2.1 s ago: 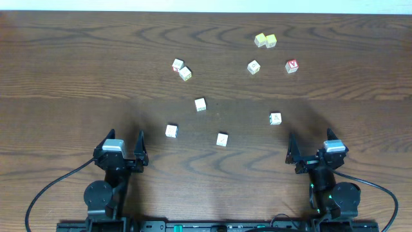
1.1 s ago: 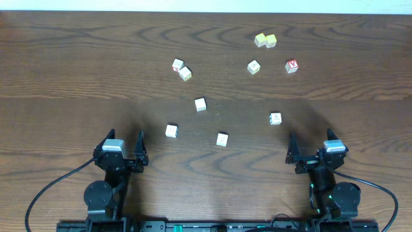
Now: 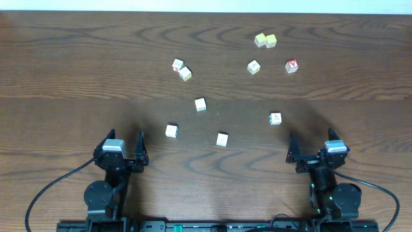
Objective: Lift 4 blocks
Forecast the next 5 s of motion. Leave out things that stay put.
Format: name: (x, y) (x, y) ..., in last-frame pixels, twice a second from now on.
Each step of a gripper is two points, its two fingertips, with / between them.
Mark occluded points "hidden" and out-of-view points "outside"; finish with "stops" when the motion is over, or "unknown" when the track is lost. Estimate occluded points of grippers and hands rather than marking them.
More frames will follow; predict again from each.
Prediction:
white wooden block: (222, 140) (222, 140) (222, 140) (222, 140) (222, 140) (222, 140) (223, 140) (230, 137) (242, 127) stops
robot's left gripper: (115, 132)/(140, 132) (149, 131)/(169, 144) (130, 133)/(154, 136) (133, 142)/(157, 136) (122, 138)/(146, 129) (114, 138)/(136, 126) stops
robot's right gripper: (292, 132)/(327, 128) (276, 151)/(303, 126) (278, 147)/(308, 123) (267, 132)/(289, 116) (232, 123)/(263, 121) (214, 132)/(235, 133) (219, 137)/(232, 139) (227, 135)/(233, 135) (240, 124)/(246, 124) (235, 123)/(253, 123) (261, 102)/(283, 103)

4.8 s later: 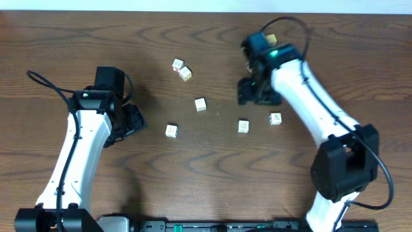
white letter block with blue side: (276, 119) (276, 119) (276, 119) (273, 123) (261, 133) (260, 130) stops
robot's right gripper: (244, 102)/(265, 103) (268, 112)/(289, 112) (270, 116)/(283, 115) (270, 124)/(277, 124) (255, 134)/(262, 134) (252, 127)/(259, 128) (252, 128)/(263, 129) (253, 130)/(265, 130) (250, 110)/(267, 110) (234, 128)/(247, 128) (236, 129)/(250, 129)

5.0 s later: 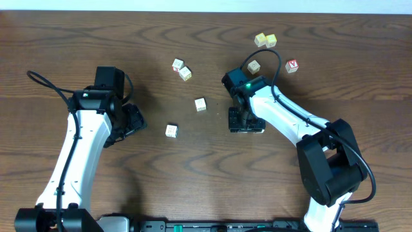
robot's right gripper: (236, 129)/(250, 129) (237, 128)/(249, 128) (239, 128)/(248, 128) (241, 128)/(249, 128) (241, 131)/(250, 131) (242, 129)/(250, 129) (242, 128)/(254, 128) (238, 122)/(254, 123) (218, 102)/(235, 103) (193, 102)/(212, 99) (196, 106)/(208, 102)

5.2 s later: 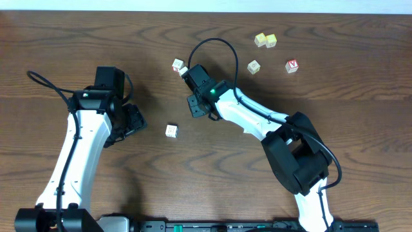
white wooden block: hidden hidden hidden (225, 125) (230, 126) (234, 127) stops
robot's left gripper: (114, 138)/(136, 126) (114, 138)/(136, 126) (114, 138)/(136, 126) (114, 138)/(136, 126) (114, 138)/(136, 126) (114, 138)/(136, 126) (114, 138)/(136, 126) (114, 138)/(136, 126) (114, 138)/(136, 126) (114, 138)/(136, 126) (118, 132)/(139, 118)
robot's right gripper: (196, 106)/(207, 103) (198, 106)/(206, 104) (209, 118)/(218, 116) (223, 126)/(231, 126) (230, 128)/(238, 128) (233, 128)/(241, 128) (232, 129)/(241, 129) (232, 129)/(242, 129) (228, 120)/(240, 119) (262, 98)/(280, 99) (286, 99)/(308, 103)

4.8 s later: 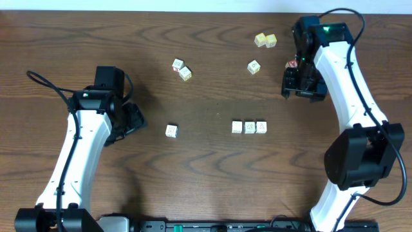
white picture block with blue side: (172, 131) (172, 131) (172, 131) (172, 131) (172, 131) hidden (171, 130) (183, 129) hidden hidden hidden
robot's left gripper: (114, 136)/(136, 123) (144, 126)/(164, 114) (157, 129)/(178, 126) (163, 132)/(182, 134) (162, 130)/(177, 131) (163, 133)/(175, 135) (164, 130)/(175, 131) (174, 129)/(182, 129) (209, 125)/(217, 125) (214, 124)/(222, 125) (217, 126)/(225, 126)
robot's right gripper: (287, 98)/(308, 101) (287, 104)/(316, 112) (288, 110)/(317, 119) stops

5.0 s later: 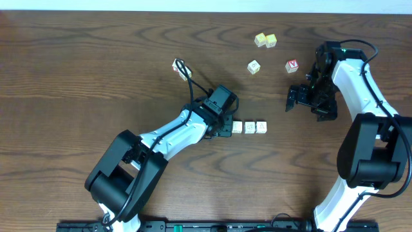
robot's left gripper: (217, 126)/(225, 126) (216, 125)/(228, 125) (219, 122)/(229, 123) (215, 124)/(226, 124) (215, 123)/(223, 123) (217, 120)/(225, 120) (218, 121)/(226, 121) (217, 122)/(227, 121) (217, 122)/(227, 122) (217, 122)/(228, 121) (216, 118)/(230, 118)

